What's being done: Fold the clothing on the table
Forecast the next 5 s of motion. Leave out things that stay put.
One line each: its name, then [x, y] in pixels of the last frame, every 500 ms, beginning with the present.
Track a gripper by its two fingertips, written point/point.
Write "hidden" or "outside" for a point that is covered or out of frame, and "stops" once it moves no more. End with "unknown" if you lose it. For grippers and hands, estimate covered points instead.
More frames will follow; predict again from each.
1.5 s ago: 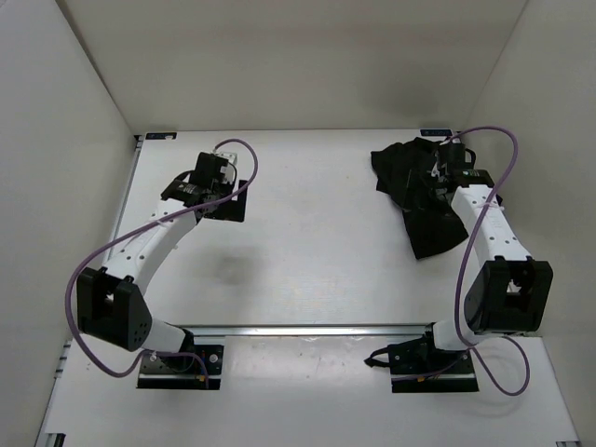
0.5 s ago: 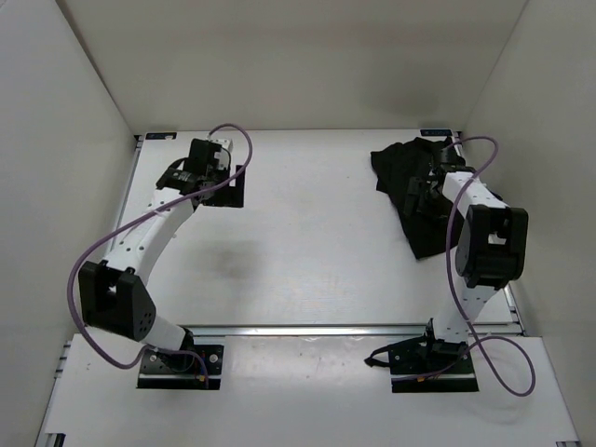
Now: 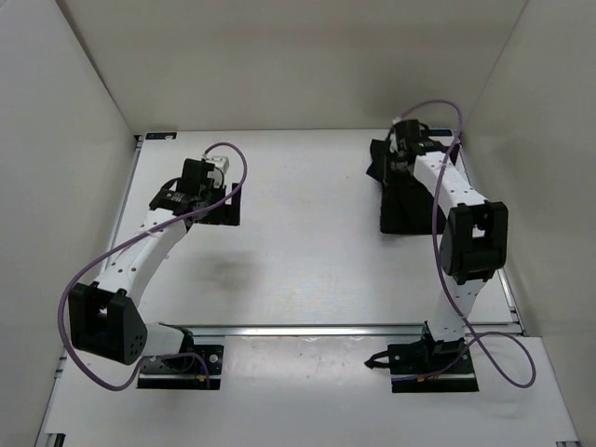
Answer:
black pleated skirt: [411, 184] [369, 195] [327, 205] [290, 208] [288, 210] [289, 210] [287, 209] [284, 207] [284, 210] [281, 217] [277, 222]
robot's left gripper: [208, 216]/[238, 218] [205, 200]/[235, 200] [213, 207]/[243, 207] [257, 260]/[281, 256] [259, 263]/[281, 256] [265, 267]/[284, 257] [278, 262]/[280, 261] [265, 257]/[265, 257] [252, 250]/[252, 250] [246, 272]/[246, 272] [244, 276]/[244, 276]
robot's right gripper: [387, 186]/[388, 186] [351, 111]/[353, 111] [352, 232]/[353, 232] [323, 198]/[325, 198] [346, 230]/[373, 231] [335, 249]/[361, 248] [330, 241]/[355, 241] [336, 220]/[338, 220] [355, 219]/[359, 220] [343, 243]/[363, 244] [348, 245]/[358, 245]

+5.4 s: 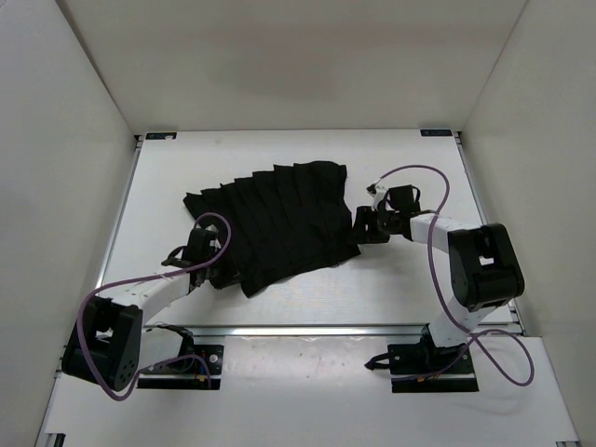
black pleated skirt: [276, 223] [275, 223] [273, 223] [276, 223] [286, 227] [305, 197] [325, 150] [310, 220] [310, 230] [317, 205] [311, 213]
robot's left gripper: [244, 278]/[244, 278] [244, 279]/[249, 276] [250, 286]/[260, 278] [246, 280]/[246, 280] [245, 231]/[245, 231] [251, 231]/[251, 231] [248, 127]/[248, 127] [249, 275]/[249, 275] [248, 268]/[248, 268] [260, 210]/[260, 210] [260, 274]/[260, 274]
robot's right gripper: [347, 242]/[359, 241] [348, 246]/[349, 246] [345, 243]/[347, 243] [349, 244]/[351, 244] [365, 209]/[366, 209] [368, 220]/[370, 220] [396, 119]/[398, 119] [373, 274]/[375, 274] [372, 263]/[373, 263] [382, 200]/[383, 200] [375, 257]/[377, 258]

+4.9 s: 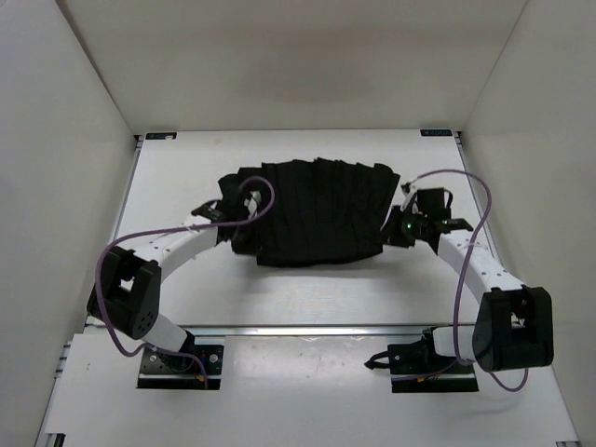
black pleated skirt: [312, 210] [307, 226] [304, 236] [304, 236] [304, 236] [302, 236] [307, 196] [313, 196] [312, 212] [307, 208] [309, 201]
robot's left gripper: [262, 254]/[262, 254] [253, 280]/[253, 280] [241, 292]/[253, 289] [243, 295]/[252, 292] [246, 296]/[250, 294] [250, 296]/[251, 295] [254, 243]/[255, 243] [253, 141]/[254, 141] [244, 272]/[245, 272] [247, 232]/[248, 231] [248, 188]/[250, 188]
robot's right gripper: [377, 240]/[379, 240] [365, 274]/[370, 276] [360, 290]/[374, 293] [364, 290]/[373, 293] [363, 288]/[370, 290] [364, 289]/[366, 290] [370, 235]/[371, 236] [394, 140]/[396, 140] [366, 278]/[368, 278] [359, 224]/[360, 225] [376, 182]/[377, 182]

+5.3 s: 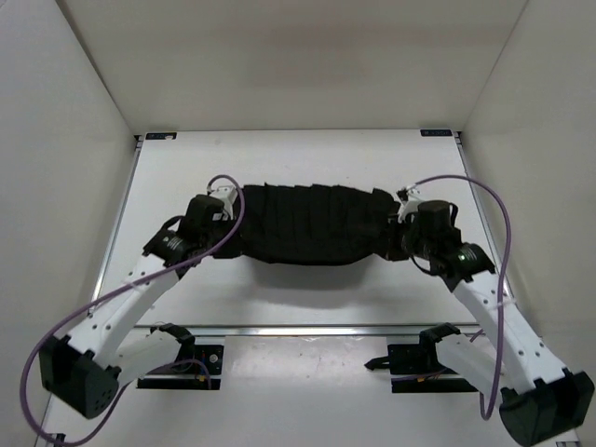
black pleated skirt: [312, 223] [312, 219] [313, 214] [314, 210] [314, 209] [314, 209] [314, 209] [315, 209] [316, 209] [318, 209] [321, 210]
robot's left gripper: [243, 246]/[245, 246] [242, 237]/[243, 237] [252, 202]/[254, 202] [238, 204]/[263, 200] [241, 213]/[261, 209] [254, 229]/[257, 228] [248, 230]/[248, 230] [246, 207]/[262, 202] [263, 219]/[267, 217] [266, 224]/[266, 224] [266, 223]/[266, 223]
robot's right gripper: [371, 245]/[373, 245] [370, 240]/[371, 240] [363, 202]/[365, 203] [354, 198]/[377, 204] [359, 208]/[382, 208] [368, 220]/[376, 221] [378, 222]/[379, 222] [370, 201]/[390, 205] [355, 212]/[369, 213] [368, 215]/[369, 215] [373, 219]/[384, 221]

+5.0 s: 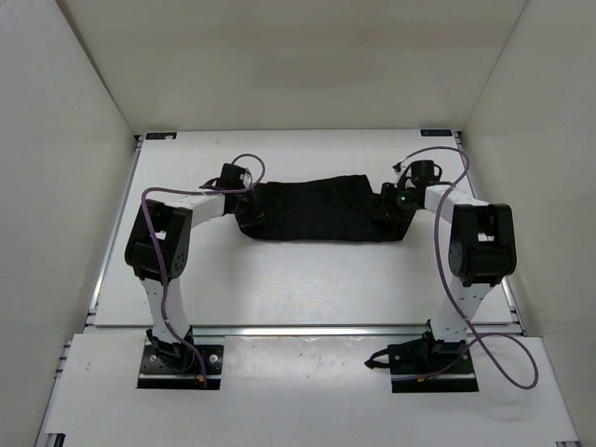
black pleated skirt: [321, 210] [321, 210] [321, 210] [322, 208] [323, 201] [311, 205] [310, 214] stops
robot's left gripper: [266, 223]/[266, 223] [272, 201]/[272, 201] [275, 219]/[275, 219] [274, 219]/[274, 219] [289, 223]/[289, 223] [307, 231]/[307, 231] [295, 234]/[295, 234] [276, 238]/[276, 238] [285, 242]/[285, 242] [278, 240]/[278, 240] [272, 228]/[272, 228]
robot's right gripper: [373, 219]/[384, 221] [384, 211]/[409, 218] [379, 229]/[402, 236] [389, 229]/[390, 230] [384, 184]/[385, 184] [301, 193]/[303, 193] [306, 217]/[307, 217] [304, 216]/[305, 216] [289, 233]/[292, 232] [290, 203]/[308, 200] [317, 206]/[321, 206]

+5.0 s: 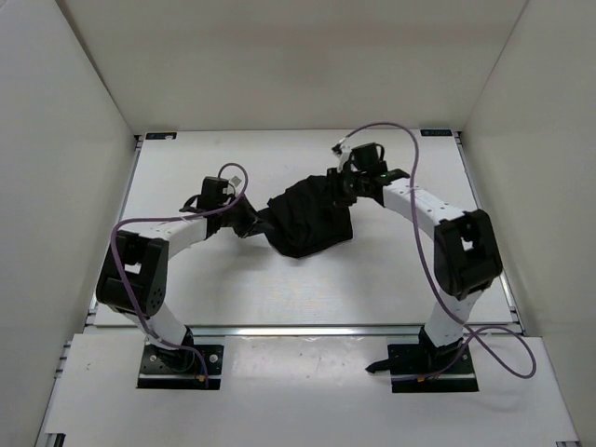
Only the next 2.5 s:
robot's left gripper: [272, 228]/[272, 228] [256, 234]/[256, 234] [269, 224]/[269, 224] [285, 232]/[289, 231] [256, 235]/[274, 232] [220, 204]/[249, 203]
robot's right gripper: [317, 206]/[321, 206] [284, 218]/[288, 218] [296, 205]/[297, 205] [331, 210]/[332, 210] [329, 209]/[345, 210] [358, 188]/[388, 189]

